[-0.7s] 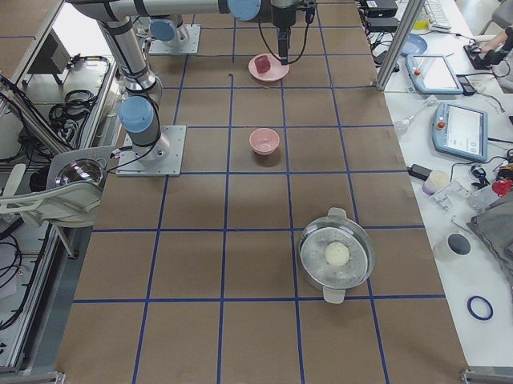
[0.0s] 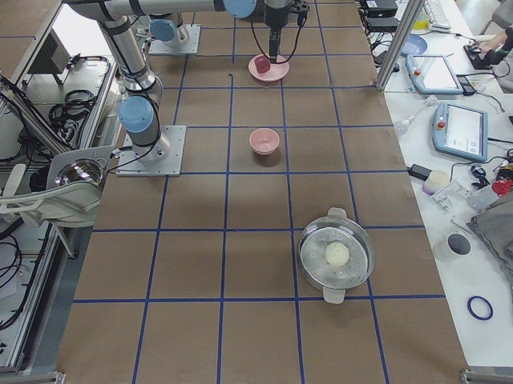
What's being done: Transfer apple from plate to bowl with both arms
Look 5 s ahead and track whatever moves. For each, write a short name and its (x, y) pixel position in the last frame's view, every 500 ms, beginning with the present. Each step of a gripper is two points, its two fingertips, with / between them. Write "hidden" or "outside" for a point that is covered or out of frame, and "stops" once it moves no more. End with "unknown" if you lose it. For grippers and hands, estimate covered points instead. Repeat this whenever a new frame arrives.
robot's left gripper: outside outside outside outside outside outside outside outside/(277, 6) (276, 28)/(277, 38) (271, 46)/(275, 56) (262, 58)/(268, 68)
robot's right gripper: (276, 47)/(274, 63) (276, 47)/(273, 63) (276, 49)/(273, 64) (276, 49)/(273, 64) (277, 49)/(274, 64) (277, 49)/(274, 64) (285, 51)/(281, 67) (293, 90)/(286, 107) (280, 129)/(273, 145) (266, 142)/(263, 159) (264, 146)/(262, 161)

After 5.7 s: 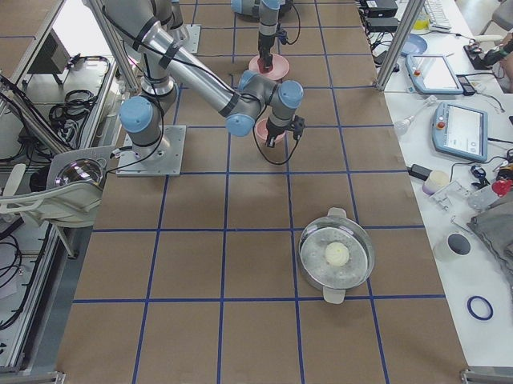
red apple: (262, 64) (274, 46) (277, 39) (273, 42) hidden hidden (260, 92) stops
pink bowl: (269, 131) (267, 101) (264, 90) (260, 92) stops
robot's left gripper: (265, 62)/(269, 70) (277, 47)/(282, 55) (278, 35)/(284, 42) (272, 42)/(280, 48) (261, 63)/(272, 67) (259, 82)/(270, 86) (259, 86)/(272, 91) (268, 69)/(280, 73) (270, 19)/(279, 24) outside outside
robot's right gripper: (268, 143)/(268, 143) (270, 109)/(269, 110) (257, 98)/(257, 99) (258, 96)/(257, 100) (270, 92)/(267, 108) (278, 105)/(276, 121) (289, 92)/(285, 108) (286, 73)/(281, 89) (283, 63)/(280, 78) stops

